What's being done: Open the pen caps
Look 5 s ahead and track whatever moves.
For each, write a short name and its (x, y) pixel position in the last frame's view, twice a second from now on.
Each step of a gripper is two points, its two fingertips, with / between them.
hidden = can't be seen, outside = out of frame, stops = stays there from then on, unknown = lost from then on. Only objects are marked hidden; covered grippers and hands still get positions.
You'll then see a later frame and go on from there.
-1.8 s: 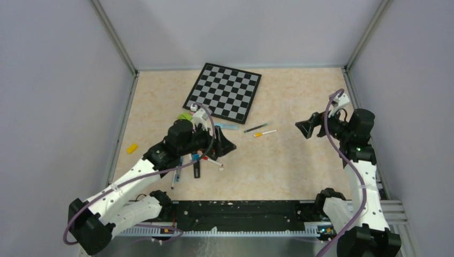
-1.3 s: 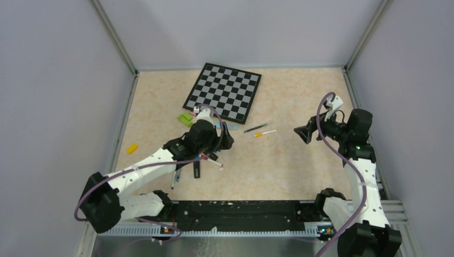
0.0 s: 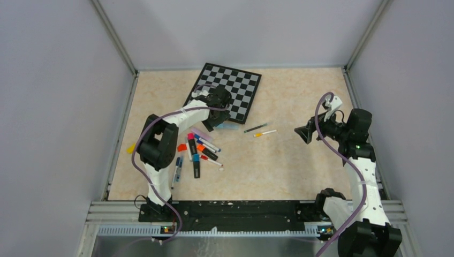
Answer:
light blue highlighter body: (228, 127) (228, 127) (227, 130) (223, 134) (223, 134) (223, 136) (226, 142) (248, 140) (266, 137) (273, 136) (274, 137)
light blue highlighter cap: (217, 126) (217, 126) (219, 128) hidden hidden hidden hidden (245, 127) (262, 124) (268, 123) (268, 125)
robot's left gripper: (213, 128)/(224, 120) (215, 130)/(225, 123) (216, 131)/(224, 125) (220, 134)/(226, 132) (220, 136)/(228, 133) (220, 132)/(222, 131) (224, 139)/(226, 138) (252, 136)/(254, 135) (268, 133)/(270, 132) (275, 133)/(277, 132) (272, 135)/(279, 132)
robot's right gripper: (295, 128)/(310, 118) (295, 128)/(310, 118) (295, 128)/(310, 118) (296, 128)/(311, 118) (296, 128)/(311, 118) (296, 128)/(311, 118) (293, 131)/(306, 120) (277, 144)/(282, 135) (270, 145)/(277, 137) (271, 141)/(275, 137) (274, 138)/(275, 138)

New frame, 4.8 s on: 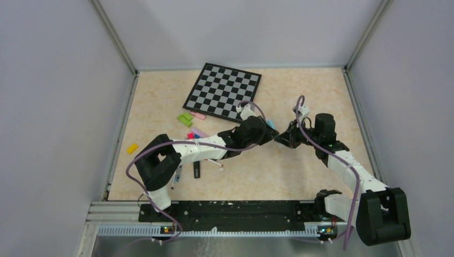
light blue highlighter body: (275, 136) (273, 140) (272, 150) (272, 156) (273, 158) (274, 159) (274, 160) (274, 160) (273, 158) (271, 155) (291, 130)
light blue highlighter cap: (270, 124) (264, 129) (262, 144) (262, 151) (263, 154) (263, 155) (264, 155) (264, 155) (262, 152) (252, 127) (252, 109)
robot's left gripper: (275, 134)/(277, 133) (254, 128)/(270, 132) (245, 136)/(255, 156) (257, 147)/(261, 169) (265, 150)/(268, 166) (267, 153)/(268, 158) (268, 155)/(269, 160) (268, 155)/(268, 160) (268, 157)/(268, 159) (252, 120)/(253, 123) (251, 107)/(253, 109)
robot's right gripper: (275, 138)/(275, 137) (273, 143)/(273, 142) (272, 154)/(272, 153) (273, 159)/(273, 158) (273, 160)/(273, 159) (273, 162)/(273, 161) (273, 162)/(273, 161) (273, 162)/(273, 161) (273, 162)/(273, 161) (272, 158)/(272, 157) (291, 132)/(292, 131)

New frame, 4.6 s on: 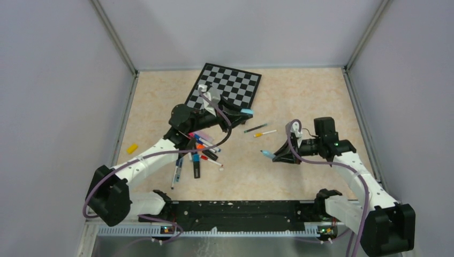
light blue highlighter body: (271, 155) (298, 122) (308, 108) (309, 109) (310, 111) (310, 111) (310, 111) (310, 111) hidden (310, 111) hidden
light blue highlighter cap: (247, 111) (254, 108) hidden hidden hidden (258, 112) stops
robot's left gripper: (252, 111)/(252, 114) (256, 108)/(258, 109) (265, 106)/(267, 107) (262, 108)/(264, 109) (258, 109)/(263, 110) (252, 106)/(260, 108) (225, 111)/(241, 117) (205, 135)/(219, 139) (205, 152)/(216, 154) stops
robot's right gripper: (272, 158)/(272, 157) (299, 126)/(299, 126) (308, 112)/(309, 112) (307, 111)/(308, 111) (306, 113)/(309, 113) (307, 113)/(315, 113) (303, 116)/(311, 113) (278, 144)/(278, 132) (271, 137)/(269, 133) (268, 133)/(266, 129) (264, 136)/(264, 135)

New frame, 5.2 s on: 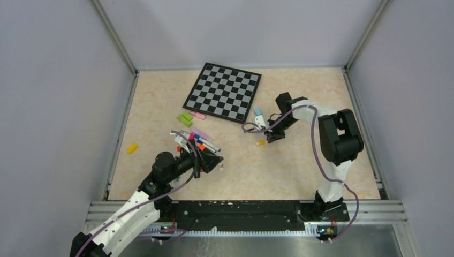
thin white marker: (270, 141) (272, 150) (270, 149) (269, 150) (269, 149) (267, 150) (268, 147) (264, 143) (269, 149) (298, 135) (320, 122)
small yellow marker cap: (261, 143) (263, 148) (261, 144) (260, 144) (261, 143) (262, 142) (262, 139) (257, 133) (236, 110) (236, 127) (236, 143)
robot's left gripper: (212, 153)/(222, 157) (231, 161)/(239, 164) (251, 145)/(260, 141) (254, 141)/(264, 136) (258, 141)/(262, 139) (262, 139)/(262, 139) (263, 137)/(263, 137) (256, 130)/(256, 130) (231, 102)/(231, 102) (240, 124)/(240, 124) (236, 143)/(236, 143)
robot's right gripper: (267, 142)/(267, 142) (271, 152)/(271, 151) (266, 148)/(267, 147) (264, 146)/(265, 146) (264, 146)/(264, 146) (264, 147)/(264, 147) (264, 148)/(264, 147) (260, 143)/(260, 143) (265, 150)/(265, 149) (300, 130)/(300, 130) (320, 118)/(320, 118)

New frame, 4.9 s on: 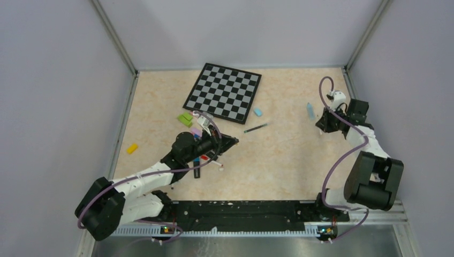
thin white marker: (319, 125) (322, 114) (320, 114) (319, 116) (319, 116) hidden hidden hidden hidden (319, 116) (319, 116)
small yellow marker cap: (238, 141) (233, 148) (233, 152) (237, 151) (248, 137) hidden hidden (267, 119) (267, 119) (267, 119) hidden
robot's left gripper: (238, 139)/(238, 139) (232, 147)/(232, 147) (233, 151)/(233, 151) (236, 150)/(236, 150) (247, 139)/(247, 139) (264, 115)/(264, 115) (269, 112)/(269, 112) (265, 113)/(269, 113) (262, 109)/(268, 111) (242, 117)/(254, 125) (249, 116)/(264, 123)
robot's right gripper: (317, 124)/(318, 124) (320, 111)/(321, 111) (317, 115)/(319, 115) (317, 114)/(321, 114) (317, 112)/(321, 112) (310, 119)/(314, 118) (309, 120)/(313, 119) (309, 120)/(313, 119) (310, 120)/(313, 118) (307, 121)/(310, 119) (306, 122)/(309, 120)

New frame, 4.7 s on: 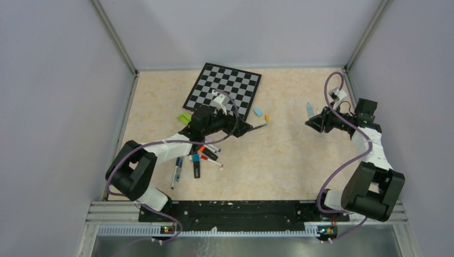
small yellow marker cap: (267, 119) hidden hidden hidden hidden (264, 106) stops
thin dark green pen: (256, 128) (256, 128) (256, 128) (254, 132) (252, 142) (252, 146) (258, 142) (263, 138) (268, 136) (268, 140) (269, 145)
robot's left gripper: (240, 120)/(252, 126) (254, 120)/(268, 129) (254, 126)/(259, 130) (256, 130)/(256, 130) (252, 142)/(252, 142) (253, 146)/(253, 146) (264, 138)/(264, 138) (269, 136)/(269, 136) (257, 129)/(269, 136) (253, 129)/(261, 144) (267, 136)/(270, 148)
robot's right gripper: (306, 122)/(309, 120) (306, 122)/(309, 120) (306, 122)/(309, 120) (306, 122)/(309, 120) (304, 124)/(307, 122) (280, 139)/(281, 135) (268, 145)/(267, 141) (262, 145)/(262, 145) (263, 146)/(263, 146) (265, 154)/(265, 154) (264, 156)/(264, 156)

